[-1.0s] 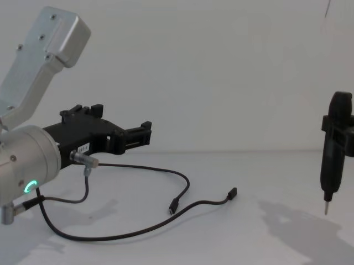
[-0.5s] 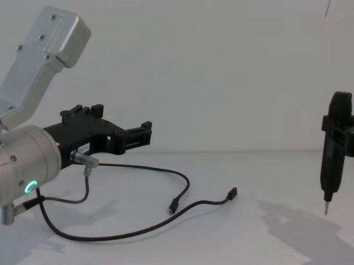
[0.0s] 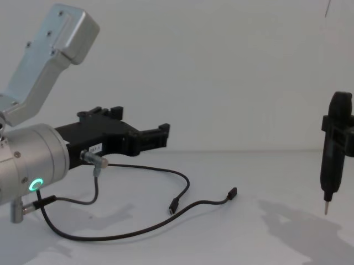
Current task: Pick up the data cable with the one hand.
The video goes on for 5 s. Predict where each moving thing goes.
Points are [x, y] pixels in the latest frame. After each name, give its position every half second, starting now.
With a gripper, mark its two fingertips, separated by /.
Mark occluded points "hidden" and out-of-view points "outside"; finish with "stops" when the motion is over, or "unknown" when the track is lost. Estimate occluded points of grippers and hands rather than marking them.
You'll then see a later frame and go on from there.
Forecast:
black data cable: [127, 200] [127, 200] [127, 200] [127, 200] [128, 200] [130, 200] [131, 196] [138, 191] [142, 189] stops
black test pen: [335, 150] [335, 150] [335, 150] [335, 150] [335, 150] [335, 150] [333, 148] [325, 139] [296, 114] [273, 96] [274, 99]
left gripper: [165, 134]/[117, 114] [195, 159]/[151, 137] [205, 193]/[168, 170] [215, 226]/[186, 203] [208, 210]/[193, 199] [200, 207]/[195, 203] [198, 194]/[194, 191] [203, 176]/[198, 172] [206, 167]/[201, 162] stops
right gripper: [326, 124]/[342, 121] [326, 124]/[342, 121] [326, 124]/[342, 121] [326, 124]/[342, 121] [326, 124]/[342, 121] [326, 124]/[342, 121] [325, 123]/[341, 119] [317, 114]/[334, 111] [290, 89]/[308, 87] [267, 72]/[286, 70] [268, 75]/[287, 73]

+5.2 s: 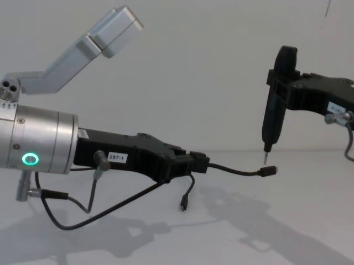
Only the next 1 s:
black test pen: [277, 102] [283, 110] [286, 113]
right gripper: [271, 78]/[290, 76] [277, 86]/[295, 84] [279, 89]/[298, 87]

